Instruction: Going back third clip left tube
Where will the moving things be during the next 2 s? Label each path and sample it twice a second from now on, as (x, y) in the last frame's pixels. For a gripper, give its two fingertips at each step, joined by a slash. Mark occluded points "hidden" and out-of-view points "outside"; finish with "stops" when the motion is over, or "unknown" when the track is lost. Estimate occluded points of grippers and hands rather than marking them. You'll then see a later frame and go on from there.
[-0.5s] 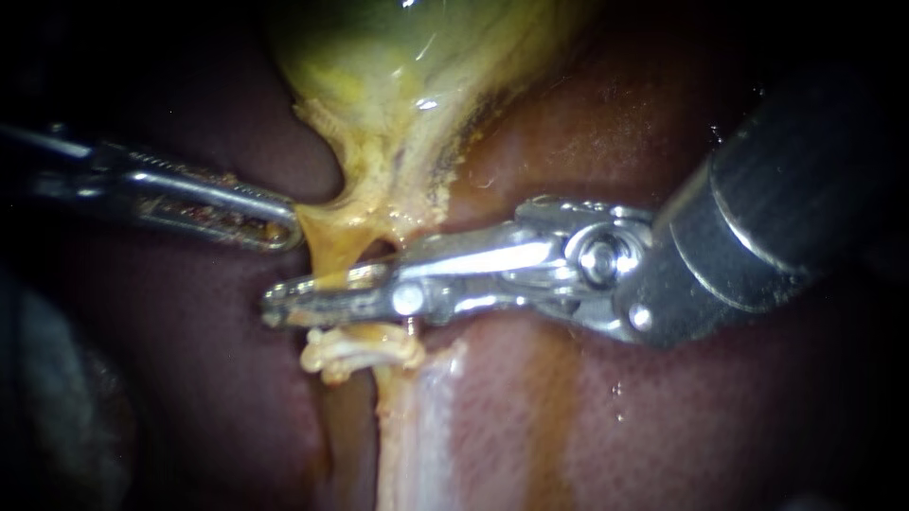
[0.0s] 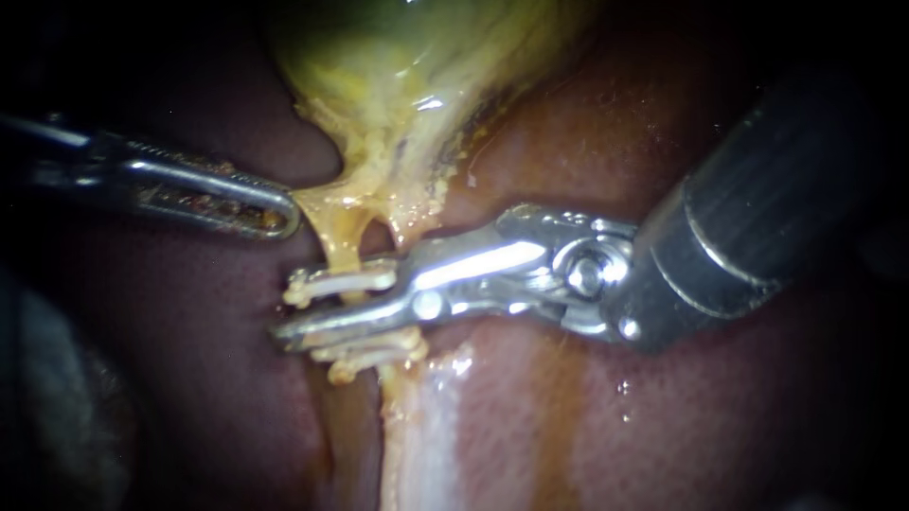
white surgical clip: (339, 285) (345, 271) (344, 273) (356, 277) (375, 282)
white surgical clip: (362, 343) (365, 332) (365, 332) (372, 336) (384, 341)
yellowish tissue tube: (352, 288) (359, 288) (361, 290) (371, 294) (386, 299)
left gripper: (297, 204)/(291, 224) (297, 204)/(291, 224) (295, 204)/(290, 224) (316, 207)/(310, 227) (347, 210)/(341, 231)
right gripper: (290, 280)/(276, 336) (364, 231)/(342, 314) (478, 246)/(477, 342) (550, 240)/(559, 343) (560, 246)/(571, 346)

